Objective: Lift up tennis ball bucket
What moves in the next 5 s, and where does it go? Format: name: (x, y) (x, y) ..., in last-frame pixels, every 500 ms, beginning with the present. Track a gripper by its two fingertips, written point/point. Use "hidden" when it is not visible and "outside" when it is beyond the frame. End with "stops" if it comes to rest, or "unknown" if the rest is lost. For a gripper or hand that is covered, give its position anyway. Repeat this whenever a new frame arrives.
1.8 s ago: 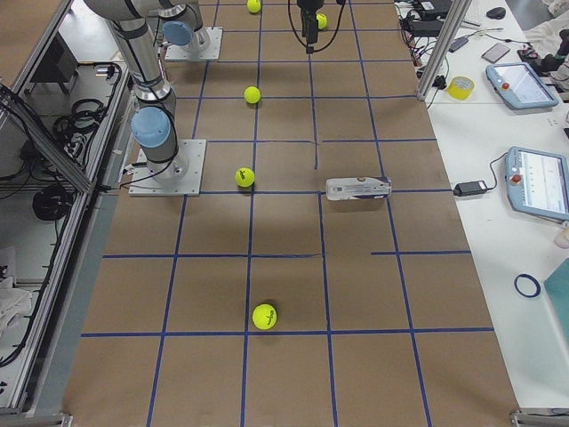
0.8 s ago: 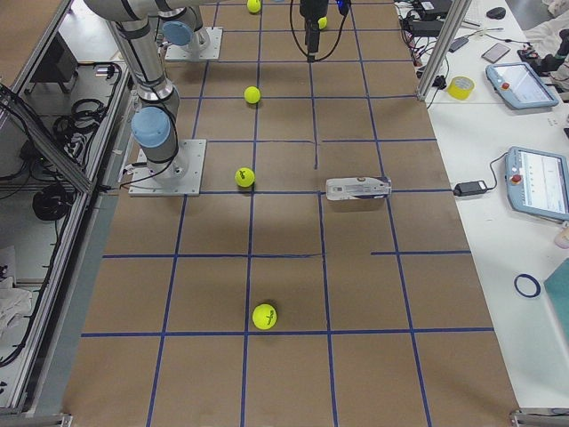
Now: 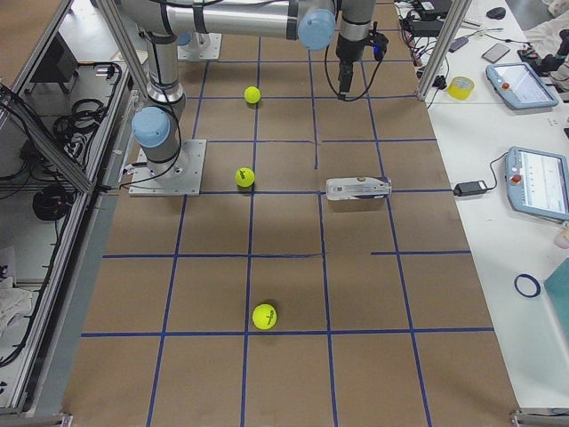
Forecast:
clear tennis ball can with white label: (358, 189) (358, 189) (358, 189) (358, 189) (358, 189) (358, 189) (358, 181) (357, 164) (357, 146) (351, 124) (348, 107)
robot's right gripper: (341, 80)/(340, 98) (369, 125)/(369, 143) (382, 158)/(385, 177) (379, 173)/(383, 193) (379, 176)/(383, 197) (380, 180)/(384, 199) (379, 181)/(384, 198) (383, 172)/(388, 188) (376, 136)/(385, 150) (360, 103)/(374, 112) (350, 87)/(366, 92)

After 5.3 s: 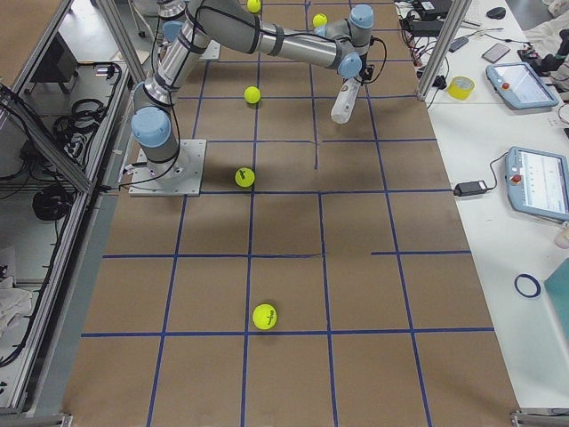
clear tennis ball can with white label: (347, 99) (344, 89) (341, 85) (338, 84) (334, 82) (333, 82) (333, 82) (333, 82) (333, 82) (333, 82) (335, 78)
robot's left gripper: outside outside outside outside outside outside (324, 14)/(326, 16) (334, 39)/(335, 39) (334, 57)/(335, 55) (331, 65)/(332, 62) (334, 60)/(335, 59)
robot's right gripper: (345, 80)/(361, 84) (337, 71)/(353, 71) (332, 69)/(347, 68) (325, 61)/(345, 60) (335, 63)/(355, 64) (349, 69)/(371, 74) (345, 61)/(365, 72) (331, 41)/(350, 54) (318, 42)/(333, 57) (312, 43)/(326, 58) (314, 45)/(328, 61)

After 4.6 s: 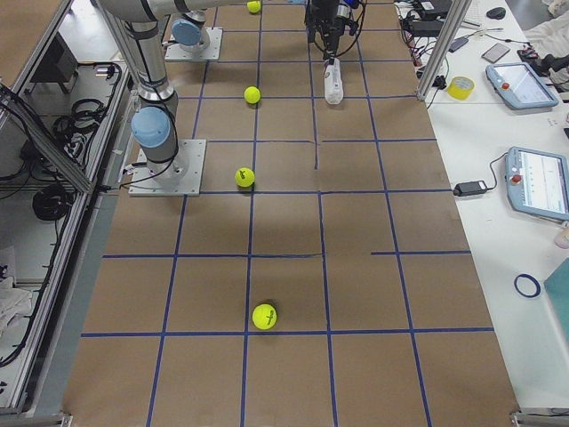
clear tennis ball can with white label: (333, 82) (335, 77) (340, 68) (346, 56) (342, 53) (341, 52) (339, 53) (338, 59) stops
robot's left gripper: (331, 65)/(332, 63) (335, 59)/(335, 58) (341, 44)/(342, 44) (347, 35)/(347, 35) (340, 40)/(339, 41) (337, 42)/(337, 42) (337, 44)/(337, 45) (336, 49)/(335, 50) (338, 40)/(335, 50) (342, 14)/(338, 28) outside/(311, 6)
robot's right gripper: (312, 43)/(326, 59) (315, 46)/(328, 62) (315, 46)/(328, 62) (315, 46)/(328, 62) (316, 48)/(329, 65) (313, 47)/(323, 65) (315, 41)/(322, 59) (314, 47)/(315, 64) stops

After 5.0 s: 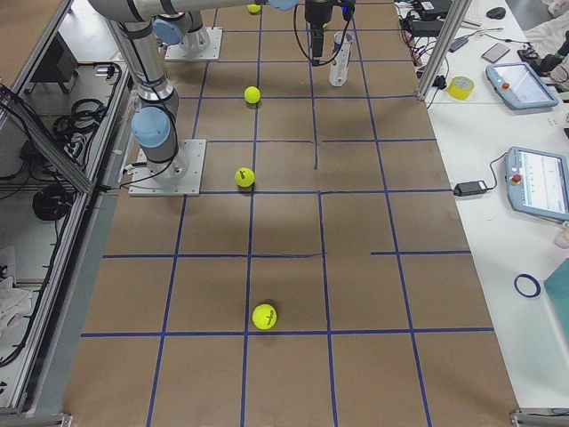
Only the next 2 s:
robot's left gripper: outside/(312, 6) outside/(302, 1) outside outside outside

